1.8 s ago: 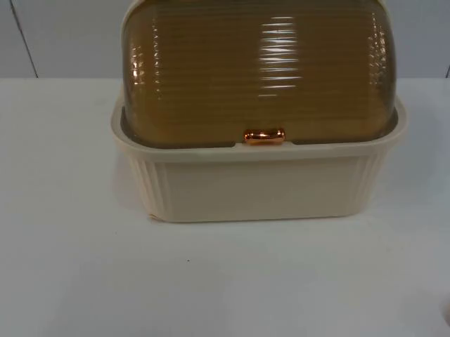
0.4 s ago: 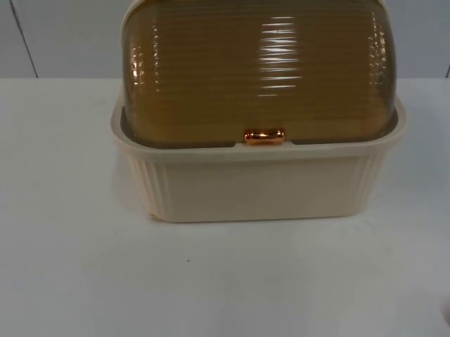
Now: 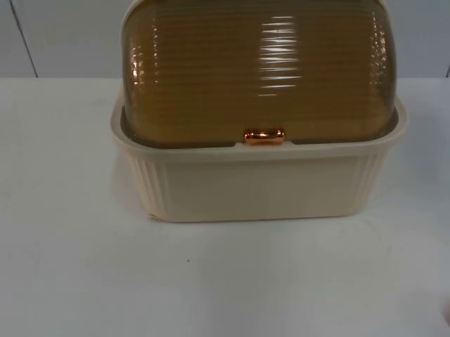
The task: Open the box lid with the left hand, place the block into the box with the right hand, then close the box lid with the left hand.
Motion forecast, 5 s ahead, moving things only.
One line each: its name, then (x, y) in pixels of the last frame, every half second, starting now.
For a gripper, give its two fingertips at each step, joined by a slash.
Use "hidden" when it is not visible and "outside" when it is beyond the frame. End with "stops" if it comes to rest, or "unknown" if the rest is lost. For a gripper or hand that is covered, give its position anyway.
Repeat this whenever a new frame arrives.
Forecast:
left gripper: outside outside outside (224, 39)/(211, 0) (239, 91)/(228, 17) (258, 156)/(249, 38) (287, 168)/(273, 48) (287, 176)/(276, 60) (259, 139)/(255, 112) (263, 143)/(260, 123) (265, 145)/(263, 129)

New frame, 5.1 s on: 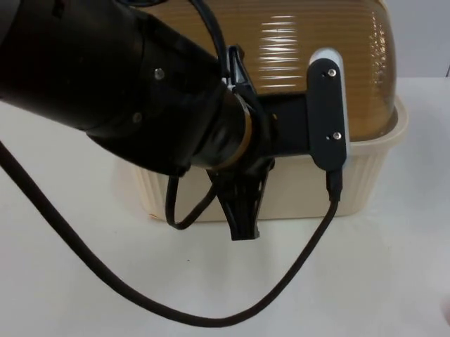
left gripper: (264, 145)/(263, 129) (265, 144)/(264, 128) (265, 144)/(264, 128) (265, 126)/(264, 111) (265, 127)/(265, 113) (267, 137)/(266, 123) (268, 140)/(266, 124) (270, 143)/(267, 125) (268, 144)/(267, 127) (267, 137)/(266, 121) (267, 129)/(265, 113)

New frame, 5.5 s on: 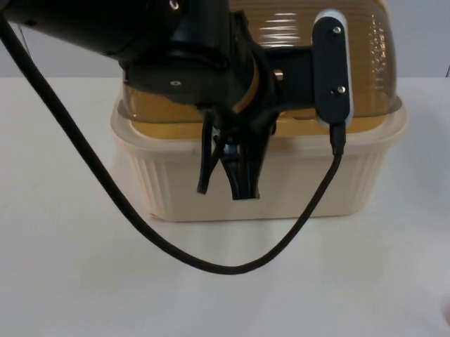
translucent amber box lid: (259, 59) (258, 44) (258, 28) stops
left gripper: (266, 120)/(264, 105) (259, 77)/(257, 62) (252, 33)/(250, 18) (241, 16)/(238, 3) (232, 15)/(224, 0) outside outside outside outside outside outside

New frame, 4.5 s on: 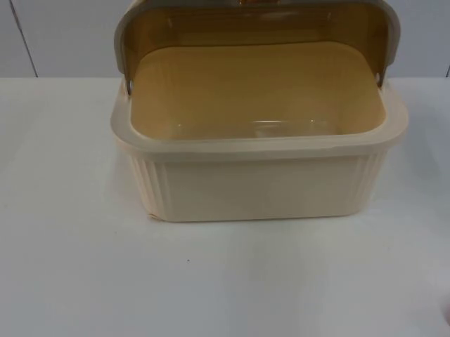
red block: hidden hidden hidden hidden hidden hidden hidden hidden (449, 317) (449, 287) hidden

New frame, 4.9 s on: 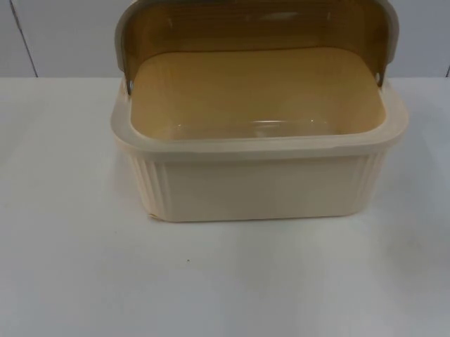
red block: hidden hidden hidden (390, 24) (350, 63) (307, 88) (300, 94) hidden hidden hidden hidden
right gripper: outside outside outside (378, 36)/(406, 17) (330, 81)/(359, 56) (289, 109)/(312, 84) (281, 112)/(300, 89) (272, 101)/(292, 74) (263, 91)/(285, 58) (269, 48)/(292, 17) outside

